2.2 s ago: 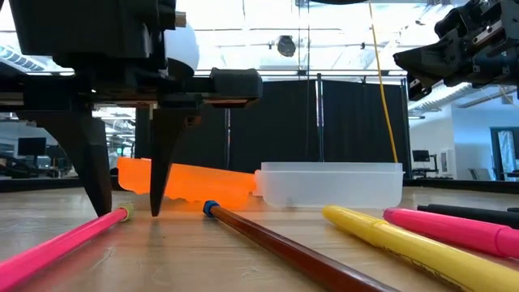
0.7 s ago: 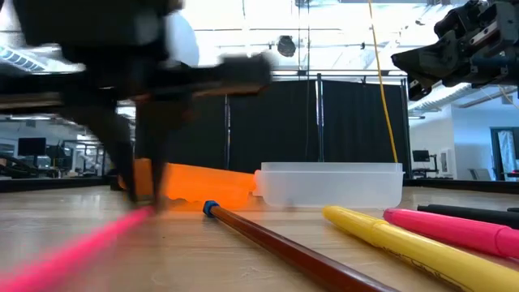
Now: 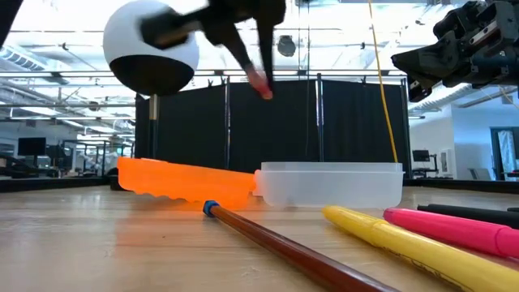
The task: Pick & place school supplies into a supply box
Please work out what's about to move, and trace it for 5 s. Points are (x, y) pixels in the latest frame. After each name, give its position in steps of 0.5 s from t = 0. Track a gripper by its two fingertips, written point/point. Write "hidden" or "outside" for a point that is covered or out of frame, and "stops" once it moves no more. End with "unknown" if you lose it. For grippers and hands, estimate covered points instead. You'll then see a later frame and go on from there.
pink pencil: (259, 83) (296, 119) (302, 136) (292, 171) (295, 187) (303, 191) (308, 194) stops
robot's left gripper: (270, 95)/(266, 96) (297, 121)/(293, 122) (305, 143)/(301, 145) (293, 165)/(291, 166) (295, 175)/(291, 177) (304, 168)/(294, 172) (318, 160)/(308, 165) (304, 153)/(294, 158) (288, 101)/(276, 108) (202, 58)/(201, 58) (159, 66)/(158, 66)

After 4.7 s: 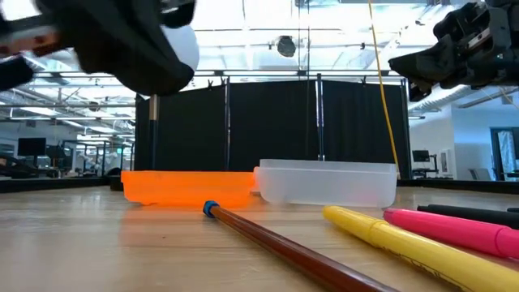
robot's left gripper: (191, 68)/(190, 69) (135, 54)/(134, 54) outside (99, 24)/(98, 24) (119, 40)/(118, 40) (126, 30)/(124, 28) (127, 50)/(125, 48) (126, 52)/(125, 50) (126, 57)/(124, 55) (126, 63)/(123, 59) (126, 66)/(123, 62)
robot's right gripper: (390, 67)/(390, 67) (390, 71)/(390, 71) (390, 81)/(390, 81) (387, 76)/(387, 76) outside outside outside outside outside outside outside

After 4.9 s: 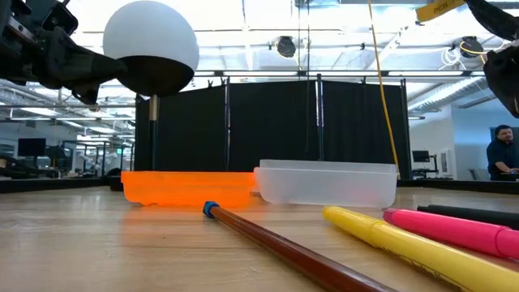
pink pencil: (308, 195) (308, 195) (308, 195) (308, 195) (308, 195) (308, 195) (312, 196) (332, 196) (351, 197) (363, 197) (363, 197)
thin dark pen: (514, 210) (514, 210) (514, 210) hidden hidden hidden (376, 100) (357, 135) (337, 170) (326, 193) (326, 197)
robot's right gripper: outside outside outside outside outside outside (352, 85)/(354, 88) (295, 133)/(298, 136) (308, 169)/(311, 171) (297, 158)/(314, 169) (313, 56)/(315, 65)

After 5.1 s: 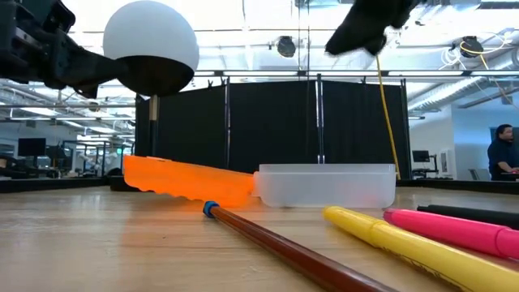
brown pencil with blue end: (295, 255) (295, 255) (295, 255) (295, 255) (295, 255) (295, 255) (295, 255) (293, 255) (289, 255) (283, 255) (231, 201)
robot's left gripper: (128, 67)/(126, 64) (130, 105)/(130, 104) (134, 86)/(133, 87) (138, 56)/(138, 56) (167, 66)/(167, 66) (263, 73)/(257, 74) (252, 121)/(207, 133) (250, 203)/(209, 215) (235, 218)/(190, 229) (199, 228)/(193, 230) (194, 174)/(190, 175)
robot's right gripper: (326, 44)/(325, 49) (369, 21)/(369, 21) (389, 44)/(389, 44) (386, 42)/(386, 42) (386, 41)/(386, 41) (387, 36)/(387, 36) (387, 35)/(387, 35) (386, 37)/(386, 37) (386, 41)/(386, 41) stops

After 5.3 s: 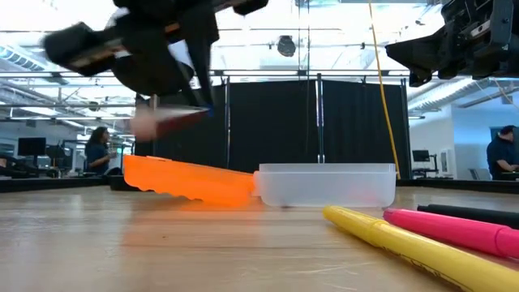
brown pencil with blue end: (169, 121) (207, 129) (246, 138) (278, 148) (283, 165) (288, 183) (290, 192) (290, 196) stops
robot's left gripper: (216, 113)/(213, 114) (290, 95)/(288, 96) (292, 115)/(291, 116) (288, 132)/(286, 133) (296, 153)/(295, 154) (297, 167)/(291, 171) (296, 165)/(288, 171) (307, 159)/(298, 165) (268, 89)/(264, 92) (175, 44)/(174, 44) (132, 43)/(132, 43)
robot's right gripper: (385, 44)/(385, 44) (385, 47)/(385, 47) (385, 46)/(385, 46) (385, 45)/(385, 45) (384, 49)/(384, 49) (381, 56)/(381, 56) (381, 55)/(381, 55) (381, 55)/(381, 55) (381, 48)/(381, 48) (381, 54)/(381, 54) (380, 77)/(380, 77)

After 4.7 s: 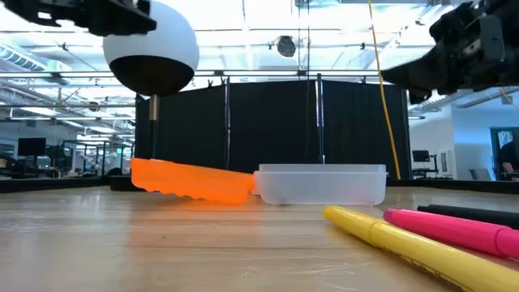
robot's left gripper: (157, 24)/(157, 24) (128, 57)/(127, 57) (125, 88)/(125, 88) (133, 71)/(130, 72) (133, 73)/(129, 73) (136, 68)/(132, 69) (136, 64)/(133, 64) (136, 65)/(132, 66) (136, 67)/(132, 68) (135, 71)/(132, 72) (135, 75)/(131, 76)
robot's right gripper: (380, 67)/(380, 67) (380, 81)/(380, 81) (381, 89)/(381, 89) (370, 66)/(370, 66) (336, 2)/(336, 2) outside outside (516, 143)/outside outside outside outside

